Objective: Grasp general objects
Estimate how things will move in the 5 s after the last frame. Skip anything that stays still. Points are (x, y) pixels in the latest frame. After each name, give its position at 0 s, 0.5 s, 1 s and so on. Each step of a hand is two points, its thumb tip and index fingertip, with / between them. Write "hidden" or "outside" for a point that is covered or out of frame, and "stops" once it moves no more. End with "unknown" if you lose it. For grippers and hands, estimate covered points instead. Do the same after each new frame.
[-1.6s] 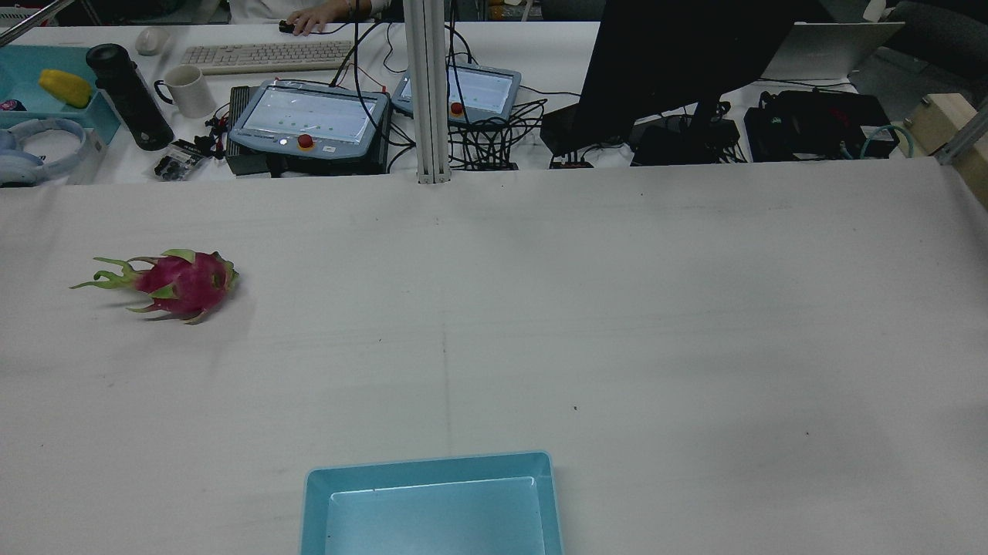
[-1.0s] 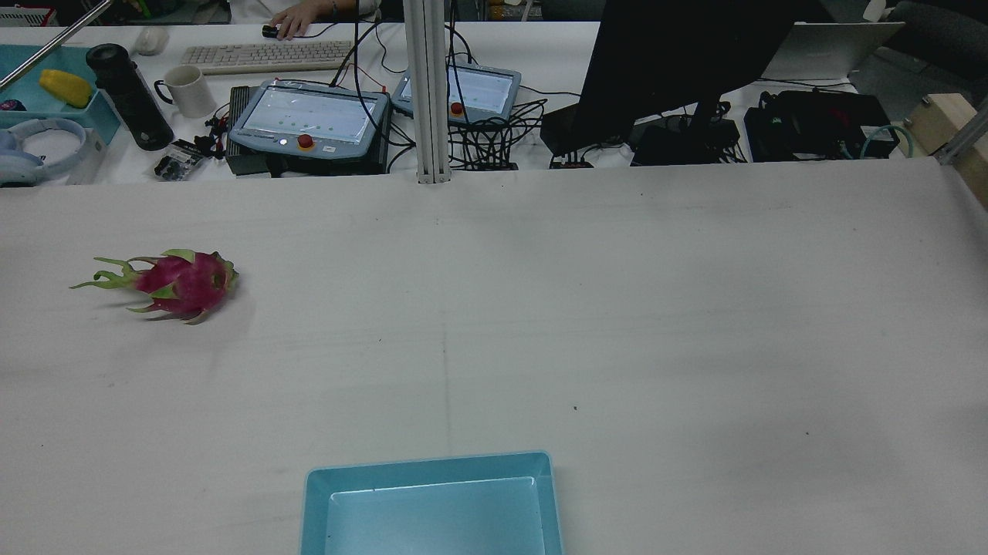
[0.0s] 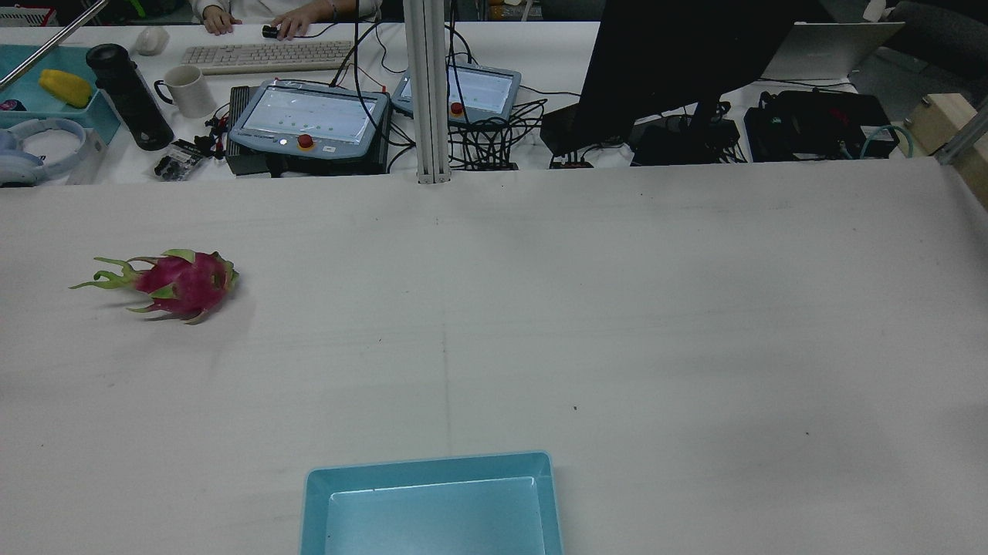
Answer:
white five-fingered robot hand: outside outside outside outside (11, 250)/(62, 70) (99, 312)/(133, 158) (122, 319)/(132, 182) (155, 324)/(148, 201) (184, 325)/(170, 211) (194, 324)/(180, 213) (211, 324)/(199, 220)

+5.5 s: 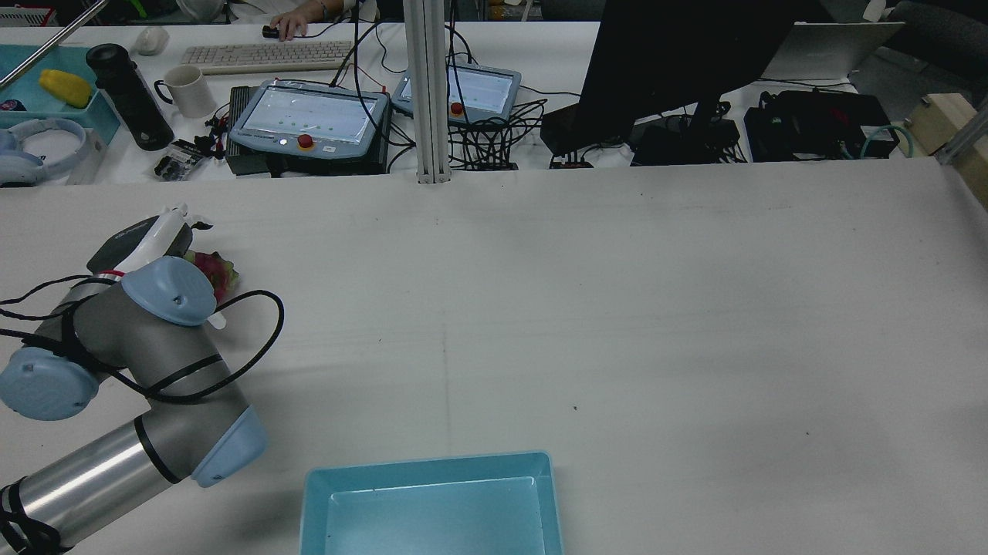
pink dragon fruit: (181, 284) (181, 284) (181, 284) (181, 284) (181, 284) (181, 284) (183, 282) (179, 275) (190, 245) (207, 206) (228, 170)
white five-fingered robot hand: (221, 325)/(210, 227) (202, 311)/(191, 211) (202, 312)/(192, 219) (204, 315)/(194, 226) (202, 318)/(194, 231) (203, 323)/(200, 240) (199, 319)/(198, 252) (191, 307)/(192, 248) (206, 270)/(202, 212) (231, 223)/(220, 164) (258, 180)/(241, 119)

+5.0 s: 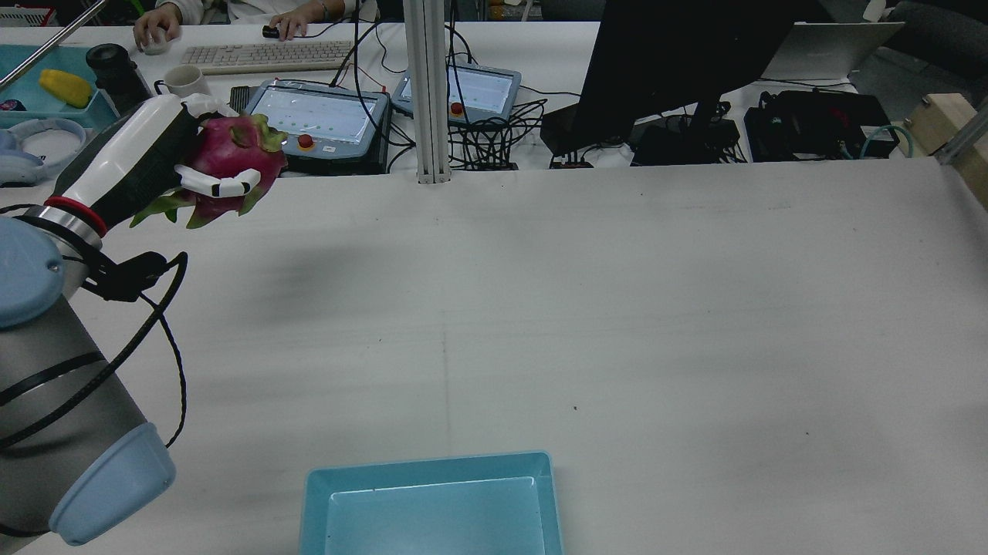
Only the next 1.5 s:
pink dragon fruit: (224, 168) (333, 217) (383, 329) (431, 459)
white five-fingered robot hand: (255, 177)/(236, 117) (336, 253)/(368, 173) (369, 378)/(428, 296) (391, 535)/(480, 427)

